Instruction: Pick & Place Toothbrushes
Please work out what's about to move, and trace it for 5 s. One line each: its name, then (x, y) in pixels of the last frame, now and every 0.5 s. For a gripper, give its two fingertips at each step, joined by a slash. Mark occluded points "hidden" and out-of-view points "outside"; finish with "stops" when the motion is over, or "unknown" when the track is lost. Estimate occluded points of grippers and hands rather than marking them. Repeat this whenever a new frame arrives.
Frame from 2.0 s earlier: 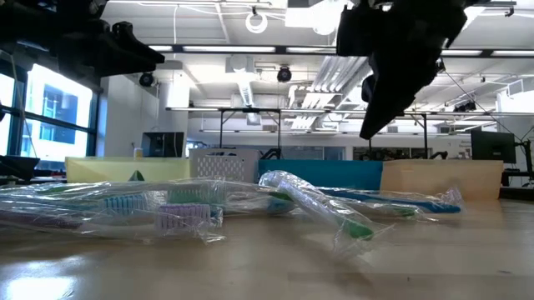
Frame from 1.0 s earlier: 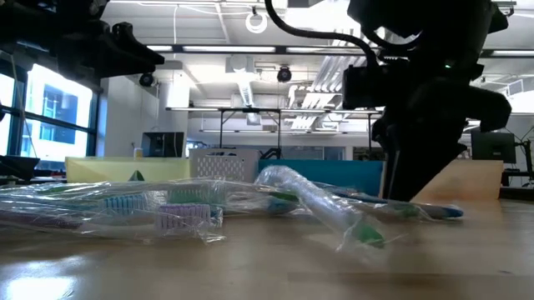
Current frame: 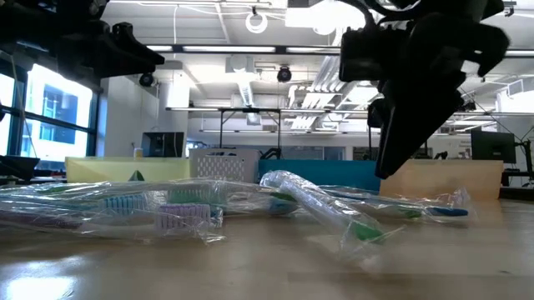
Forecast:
blue wrapped toothbrush: (390, 203) (390, 203) (389, 203) (383, 197) (389, 175) (371, 102) (334, 98) (324, 113) (329, 145) hidden hidden
green wrapped toothbrush: (324, 207) (324, 207) (324, 207) (325, 207) (334, 207) (345, 211) stops
robot's left gripper: (165, 61)/(156, 68) (164, 62)/(155, 70) (165, 61)/(156, 68) (165, 61)/(156, 68) (165, 61)/(156, 68) (167, 49)/(160, 55) (168, 44)/(163, 50) (166, 46)/(167, 52) (161, 51)/(165, 58) (161, 53)/(165, 60) (160, 59)/(164, 66)
robot's right gripper: (383, 173)/(379, 176) (380, 176)/(375, 181) (383, 218)/(378, 213) (381, 216)/(380, 214) (390, 190)/(390, 190) (372, 103)/(372, 104) (334, 94)/(334, 94) (331, 121)/(332, 121) (335, 159)/(335, 159) (333, 173)/(334, 172) (328, 161)/(331, 160)

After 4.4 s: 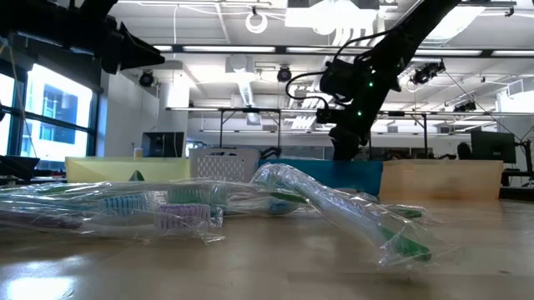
gray wrapped toothbrush: (327, 193) (327, 193) (327, 193) (327, 193) (327, 193) (327, 193) (328, 193) (331, 193) (334, 193) (339, 194) (347, 195)
robot's left gripper: (161, 53)/(165, 60) (161, 57)/(164, 64) (160, 61)/(163, 68) (163, 61)/(165, 64) (163, 67)/(164, 69) (162, 73)/(162, 74) (162, 73)/(162, 75) (161, 75)/(161, 77) stops
robot's right gripper: (333, 173)/(334, 173) (330, 167)/(333, 166) (316, 112)/(318, 113) (335, 100)/(335, 100) (335, 102)/(335, 102) (324, 125)/(324, 124) (316, 167)/(316, 167) (311, 183)/(311, 183) (322, 190)/(322, 190) (327, 197)/(327, 197) (323, 174)/(323, 174)

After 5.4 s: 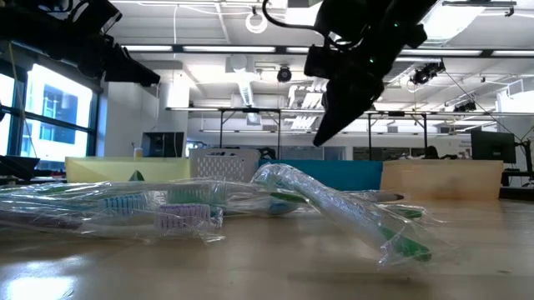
gray wrapped toothbrush: (353, 197) (353, 197) (353, 197) (352, 197) (350, 197) (352, 175) (357, 138) (362, 101) (383, 104) (407, 119) (411, 149)
robot's right gripper: (316, 144)/(316, 144) (334, 160)/(330, 161) (335, 160)/(331, 161) (340, 191)/(336, 191) (345, 205)/(342, 203) (343, 204)/(342, 203) (338, 165)/(338, 165) (358, 102)/(358, 102) (397, 101)/(398, 100) (408, 123)/(409, 123) (417, 151)/(417, 151)

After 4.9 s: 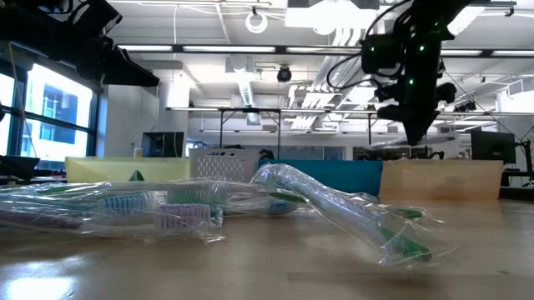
robot's left gripper: (159, 81)/(158, 84) (159, 81)/(158, 84) (159, 82)/(158, 84) (159, 81)/(158, 84) (159, 81)/(158, 84) (159, 82)/(158, 84) (158, 85)/(156, 87) (157, 87)/(155, 90) (157, 87)/(155, 90) (157, 89)/(154, 91) (155, 93)/(150, 95)
robot's right gripper: (416, 145)/(416, 145) (413, 169)/(413, 169) (412, 172)/(419, 167) (406, 160)/(409, 159) (345, 116)/(345, 117) (314, 86)/(314, 86) (303, 56)/(303, 56) (305, 13)/(305, 13) outside (283, 62)/(283, 62) (334, 96)/(335, 97)

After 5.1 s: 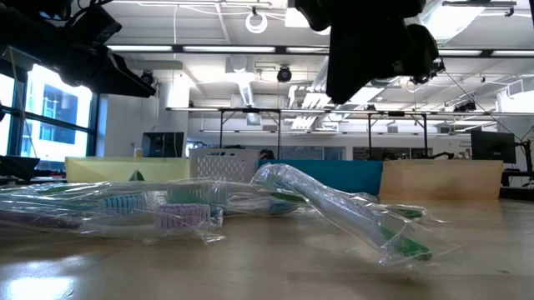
green wrapped toothbrush: (345, 211) (345, 211) (342, 227) (321, 214) (317, 215) (324, 200) (305, 115) (272, 53) (242, 62) (234, 49) (227, 36)
robot's left gripper: (155, 93)/(150, 95) (155, 93)/(151, 95) (155, 93)/(151, 95) (155, 93)/(151, 95) (155, 93)/(151, 95) (155, 93)/(151, 95) (155, 93)/(151, 95) (155, 93)/(151, 95) (155, 92)/(151, 95) (176, 38)/(170, 33) (203, 16)/(197, 3)
robot's right gripper: (334, 102)/(338, 106) (326, 154)/(349, 171) (307, 205)/(333, 220) (287, 197)/(309, 212) (289, 202)/(291, 203) (298, 198)/(299, 199) (303, 105)/(303, 105) (267, 52)/(268, 52) (247, 66)/(247, 66) (236, 49)/(236, 49) (221, 18)/(221, 18)

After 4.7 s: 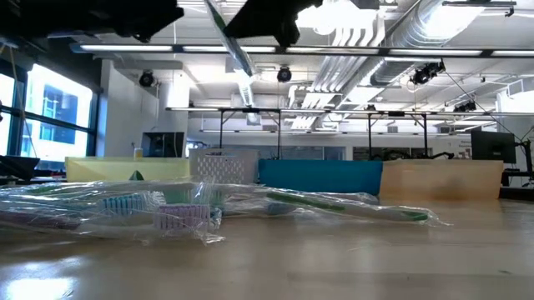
green wrapped toothbrush: (229, 37) (226, 36) (229, 38) (229, 41) (228, 55) (226, 76) (228, 104) (238, 133) hidden hidden hidden
robot's left gripper: (185, 12)/(179, 3) (211, 9)/outside (231, 7)/outside (229, 2)/(228, 1) (230, 10)/(229, 9) (226, 70)/(226, 69) (240, 100)/(240, 100) (250, 133)/(251, 133) (243, 137)/(249, 135) (245, 127)/(252, 126) (248, 129)/(254, 127)
robot's right gripper: (228, 33)/(228, 33) (223, 24)/(223, 24) (225, 28)/(225, 28) (225, 28)/(225, 29) (249, 23)/(253, 33) (304, 25)/(305, 34) (298, 35)/(299, 40) (301, 47)/(302, 52) (307, 61)/(308, 66) (306, 58)/(307, 63) (294, 48)/(295, 54)

